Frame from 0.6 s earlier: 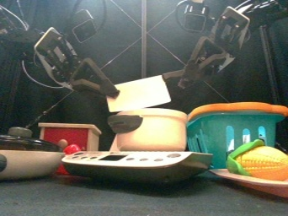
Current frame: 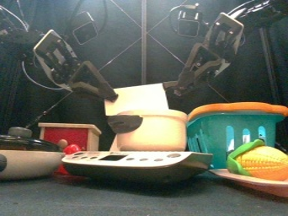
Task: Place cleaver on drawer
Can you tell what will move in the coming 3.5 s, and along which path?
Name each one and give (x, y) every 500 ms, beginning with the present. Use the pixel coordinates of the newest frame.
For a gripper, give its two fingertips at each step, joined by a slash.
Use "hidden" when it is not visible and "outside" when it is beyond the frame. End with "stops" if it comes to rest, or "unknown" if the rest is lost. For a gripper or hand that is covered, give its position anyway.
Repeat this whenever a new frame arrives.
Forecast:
toy cleaver with white blade: (141, 99) (141, 100) (141, 102) (135, 94) (108, 87) (91, 105) (86, 113) (83, 118)
left gripper: (117, 97)/(114, 100) (120, 92)/(117, 97) (122, 87)/(120, 94) (108, 60)/(109, 71) (89, 46)/(90, 56) (84, 46)/(86, 56) stops
right gripper: (177, 89)/(175, 93) (175, 90)/(172, 93) (172, 91)/(170, 93) (160, 85)/(159, 87) (123, 81)/(125, 84) (101, 100)/(104, 102) (95, 108)/(98, 110) (92, 113)/(95, 115)

